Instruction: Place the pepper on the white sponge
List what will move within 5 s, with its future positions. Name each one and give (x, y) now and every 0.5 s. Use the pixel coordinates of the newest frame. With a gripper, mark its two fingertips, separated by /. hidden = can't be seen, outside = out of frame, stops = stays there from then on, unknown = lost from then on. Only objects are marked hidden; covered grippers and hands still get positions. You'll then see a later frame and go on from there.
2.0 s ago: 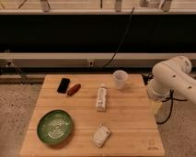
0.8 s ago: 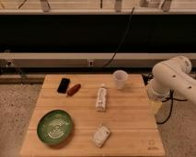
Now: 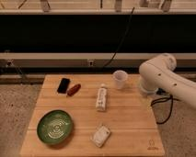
robot's right gripper: (143, 109)/(136, 88) (136, 105)/(127, 84) (125, 102)/(116, 82) (117, 99)/(106, 81) (113, 97)/(101, 80) (107, 95)/(94, 79) (102, 92)/(88, 78) (98, 91)/(83, 77) (94, 91)/(79, 77) (92, 91)/(77, 78) (89, 91)/(74, 80)

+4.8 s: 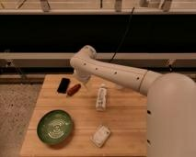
robot's right gripper: (89, 91)/(74, 79) (88, 92)/(73, 81) (87, 93)/(71, 83) (87, 94)/(71, 85) (86, 94)/(70, 87) (86, 94)/(70, 88) (85, 95)/(69, 89) (84, 96)/(68, 90) (84, 96)/(68, 91) (84, 97)/(67, 92) (84, 98)/(68, 94)

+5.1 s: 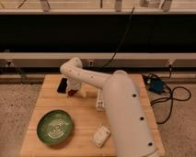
dark red pepper: (75, 90) (76, 92) (77, 89) (77, 90) (78, 91) (79, 92) (82, 93) (85, 96) (88, 99) (91, 105) (94, 111)
robot's right gripper: (83, 98)/(68, 94) (80, 98)/(73, 96) (78, 96)/(76, 95) (78, 96)/(76, 95) (79, 97)/(77, 97) (80, 98)/(78, 98) (83, 100)/(81, 100) (86, 103)/(84, 102) (89, 106)/(87, 105) (91, 111)/(89, 111) (95, 119)/(92, 118)

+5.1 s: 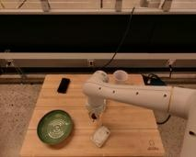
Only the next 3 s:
dark red pepper: (95, 113) (97, 120) (98, 123) (99, 124) (100, 125) stops
robot's right gripper: (95, 120)/(92, 119) (97, 128)/(94, 127) (98, 131)/(95, 130) (99, 131)/(96, 131) (99, 132)/(96, 131) stops

